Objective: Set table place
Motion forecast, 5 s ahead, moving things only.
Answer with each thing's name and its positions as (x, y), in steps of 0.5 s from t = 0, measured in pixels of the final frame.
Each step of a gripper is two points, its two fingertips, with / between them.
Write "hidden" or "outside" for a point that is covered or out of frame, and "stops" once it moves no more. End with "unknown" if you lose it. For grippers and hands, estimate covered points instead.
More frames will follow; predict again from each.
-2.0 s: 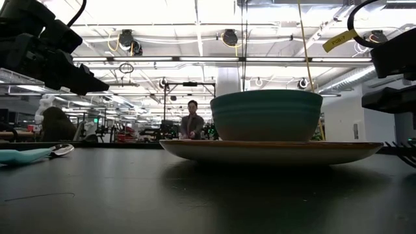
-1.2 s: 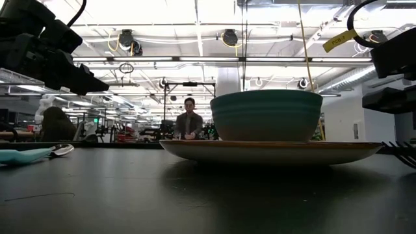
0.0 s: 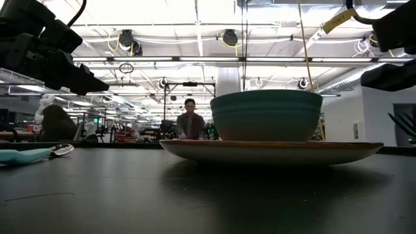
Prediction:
fork with teal handle: (409, 127) (395, 110) (385, 81) (376, 64) (370, 44) (364, 38) (348, 45) (361, 60) (363, 58) (357, 76) (355, 88)
left gripper: (108, 87)/(106, 86) (108, 87)/(106, 86) (108, 87)/(106, 86) (108, 87)/(106, 86) (108, 87)/(106, 86) (108, 87)/(106, 86) (108, 87)/(106, 86) (108, 87)/(106, 86) (108, 87)/(106, 86) (109, 84)/(107, 83) (112, 74)/(110, 72)
right gripper: (415, 139)/(415, 136) (415, 118)/(415, 116) (403, 91)/(398, 87) (381, 71)/(379, 67) (370, 53)/(373, 49) (352, 41)/(349, 38) (306, 44)/(309, 41) (336, 68)/(340, 66) (328, 69)/(333, 68) (318, 90)/(325, 90) (323, 96)/(330, 96)

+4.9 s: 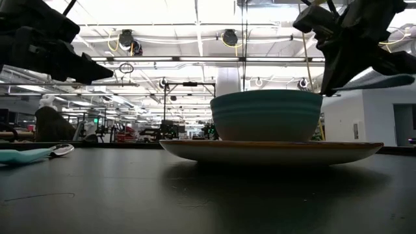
fork with teal handle: (354, 86) (356, 92) (357, 107) (338, 111) (331, 112) (329, 112) (329, 120) (331, 125) (325, 133) (325, 135) hidden
right gripper: (323, 95)/(330, 96) (324, 99)/(330, 100) (322, 112)/(329, 113) (314, 115)/(319, 115) (311, 115)/(316, 115) (310, 114)/(314, 115) (310, 121)/(315, 121) (311, 125)/(316, 125) (306, 133)/(311, 134) (305, 135)/(310, 136) (304, 138)/(308, 138)

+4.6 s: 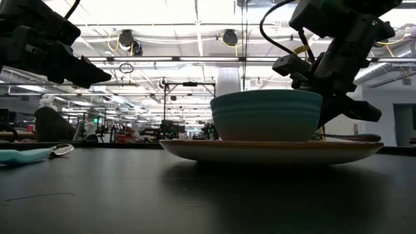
right gripper: (306, 135)/(310, 136) (303, 138)/(308, 139) (301, 142)/(306, 142) (301, 143)/(306, 144) (299, 142)/(305, 143) (296, 142)/(303, 142) (295, 141)/(308, 142) (292, 126)/(306, 128) (285, 87)/(294, 86) (287, 72)/(292, 70) (295, 76)/(299, 75)

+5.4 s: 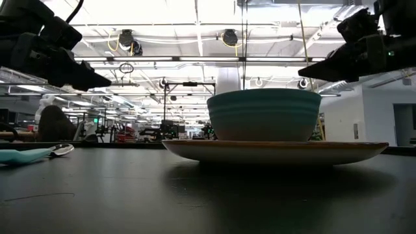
left gripper: (110, 83)/(109, 82) (110, 84)/(109, 83) (112, 79)/(110, 79) (113, 77)/(109, 77) (102, 70)/(110, 77) (90, 58)/(101, 68) (75, 53)/(88, 69) (69, 72)/(80, 88) (65, 89)/(76, 97) (60, 92)/(76, 91) (47, 77)/(71, 81)
right gripper: (298, 73)/(302, 72) (302, 57)/(305, 56) (305, 36)/(308, 36) (311, 38)/(314, 38) (319, 30)/(322, 31) stops

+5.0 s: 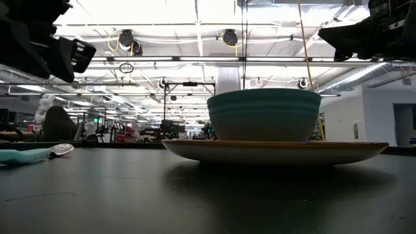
left gripper: (47, 77)/(71, 81) (57, 99)/(80, 93) (86, 59)/(104, 58) (67, 77)/(89, 76) (51, 98)/(79, 95) (38, 115)/(73, 110) (26, 132)/(68, 125) (34, 148)/(73, 142) (26, 151)/(69, 145) (25, 152)/(68, 151) (24, 154)/(66, 154)

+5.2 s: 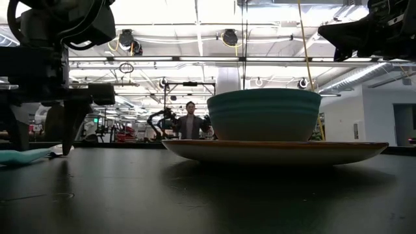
spoon with teal handle: (32, 155) (31, 154) (46, 147) (87, 117) (124, 86) (152, 61) (164, 41) (140, 21) (128, 17) (116, 26) (112, 29)
left gripper: (23, 155)/(65, 155) (26, 155)/(45, 159) (45, 150)/(59, 153) (79, 134)/(90, 134) (117, 106)/(125, 102) (152, 72)/(159, 65) (168, 43)/(176, 35) (147, 4)/(155, 1) (132, 1)/(138, 1) (123, 7)/(127, 9) (118, 11)/(121, 14)

